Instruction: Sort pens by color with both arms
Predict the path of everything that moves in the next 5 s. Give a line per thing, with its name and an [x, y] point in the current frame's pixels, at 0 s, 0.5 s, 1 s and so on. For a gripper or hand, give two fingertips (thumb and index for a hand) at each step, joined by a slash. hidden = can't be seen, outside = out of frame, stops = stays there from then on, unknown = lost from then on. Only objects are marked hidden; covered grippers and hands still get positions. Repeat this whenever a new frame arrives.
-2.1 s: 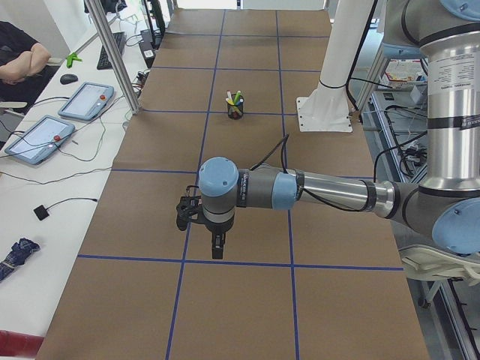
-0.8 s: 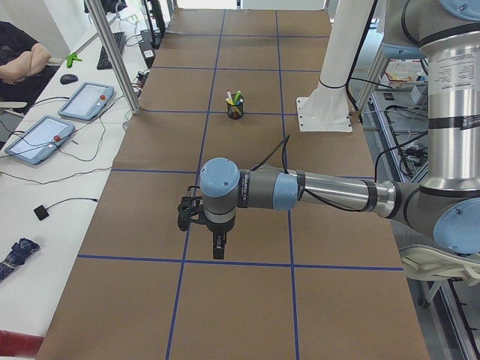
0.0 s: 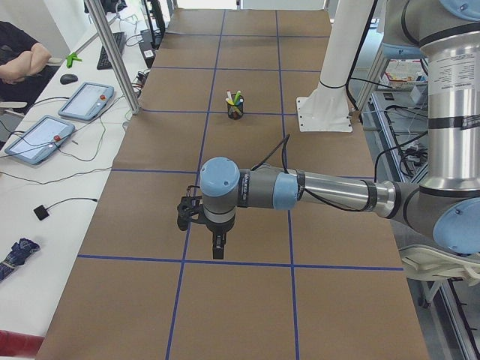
robot's left gripper: [219, 254]/[221, 226] [215, 249]/[218, 222] [203, 229]/[209, 203] [198, 196]/[207, 175] [200, 168]/[208, 150] [204, 152]/[210, 135] [203, 143]/[210, 127] [201, 138]/[208, 122] stops
robot's right gripper: [238, 5]/outside [235, 4]/outside [231, 6]/[232, 0] [223, 12]/[222, 5] [222, 17]/[220, 11] [220, 22]/[219, 16] [220, 38]/[219, 32] [223, 47]/[225, 42] [227, 57]/[229, 51] [232, 67]/[236, 61] [232, 82]/[241, 75]

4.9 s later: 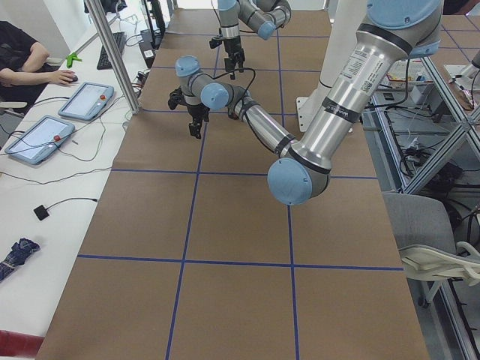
robot's right gripper: [233, 79]/[241, 73] [229, 92]/[239, 84] [229, 96]/[239, 89] [232, 98]/[242, 90] [238, 101]/[246, 94] [239, 102]/[246, 96] [239, 103]/[245, 97] [238, 104]/[244, 99] stops

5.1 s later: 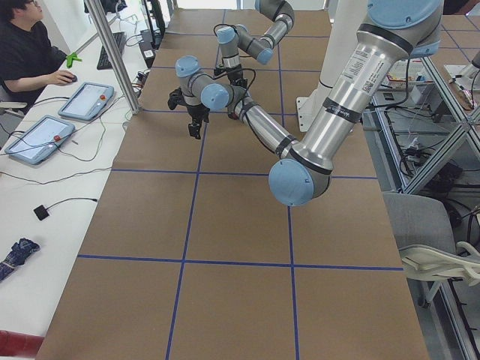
blue pen: hidden hidden hidden [238, 79] [214, 71] [190, 63] [174, 68] [173, 81] [179, 90] stops
robot's left gripper: [198, 139]/[206, 123] [198, 139]/[206, 123] [198, 138]/[206, 123] [198, 138]/[206, 123] [198, 140]/[206, 124] [199, 141]/[207, 126] [198, 144]/[205, 129] [196, 148]/[204, 133] stops
robot's right gripper: [240, 104]/[243, 101] [241, 100]/[243, 99] [245, 89]/[247, 87] [247, 74]/[250, 73] [229, 65]/[231, 64] [203, 58]/[204, 57] [180, 70]/[180, 69] [183, 83]/[183, 81] [190, 91]/[190, 90] stops

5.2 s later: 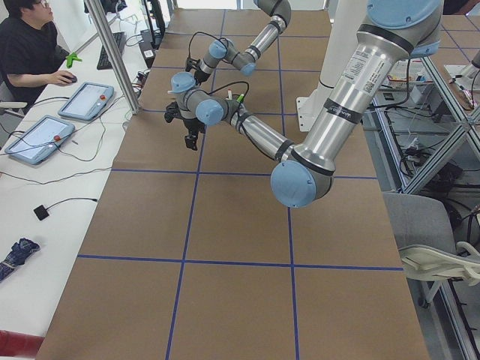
human hand on the left: [69, 74]/[75, 76] [69, 74]/[75, 76] [69, 74]/[75, 76] [69, 74]/[75, 76] [69, 74]/[75, 76] [69, 74]/[75, 77] [68, 74]/[74, 77] [65, 73]/[71, 76] [54, 67]/[59, 71] [49, 63]/[54, 68] [50, 61]/[54, 66]
robot's left gripper: [195, 150]/[203, 134] [195, 150]/[203, 134] [195, 149]/[203, 134] [194, 146]/[202, 130] [193, 129]/[202, 113] [201, 98]/[211, 85] [204, 83]/[214, 71] [212, 78]/[223, 69] [220, 86]/[231, 78] [223, 89]/[234, 83] [225, 90]/[235, 85]
robot's right gripper: [190, 93]/[190, 91] [189, 94]/[189, 92] [188, 96]/[188, 89] [184, 92]/[185, 82] [178, 72]/[179, 64] [178, 52]/[181, 47] [185, 48]/[189, 43] [190, 47]/[196, 41] [196, 49]/[201, 42] [200, 49]/[204, 41] [201, 50]/[205, 42]

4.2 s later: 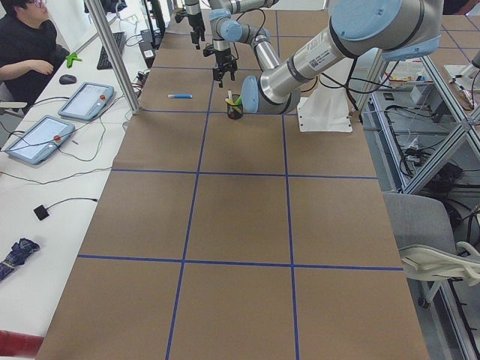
white marker with red cap: [232, 103] [232, 103] [232, 103] [232, 103] [232, 103] [232, 103] [232, 103] [232, 103] [231, 101] [230, 99] [226, 91]
human hand on the left: [49, 65]/[53, 69] [50, 62]/[54, 67] [51, 60]/[54, 65] [45, 44]/[49, 46] [33, 11]/[38, 9] [42, 25]/[47, 24] [56, 53]/[62, 54] [68, 74]/[74, 77] stops
robot's left gripper: [222, 88]/[233, 82] [224, 89]/[234, 84] [226, 91]/[235, 87] [228, 94]/[235, 91] [229, 95]/[235, 92] [230, 95]/[234, 93] [228, 96]/[233, 93] [228, 95]/[233, 93] [228, 96]/[232, 94] [227, 94]/[230, 93] [227, 84]/[230, 83]

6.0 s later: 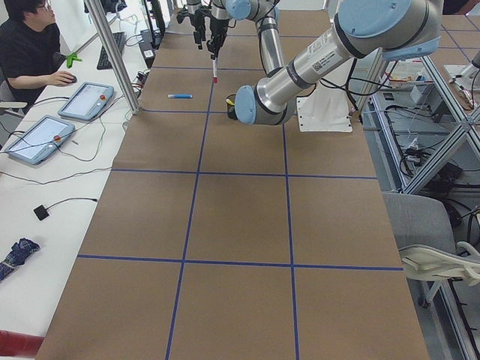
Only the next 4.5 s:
white marker with red cap: [215, 70] [197, 72] [185, 76] [177, 81] [173, 88] [173, 93] [173, 95] [174, 97] [177, 102] [181, 106]
robot's left gripper: [213, 60]/[215, 58] [198, 64]/[199, 62] [182, 71]/[183, 69] [178, 76]/[178, 74] [177, 87]/[177, 84] [179, 90]/[179, 88] [179, 93]/[179, 90] [179, 95]/[178, 92] [179, 95]/[178, 90] [180, 82]/[181, 68]

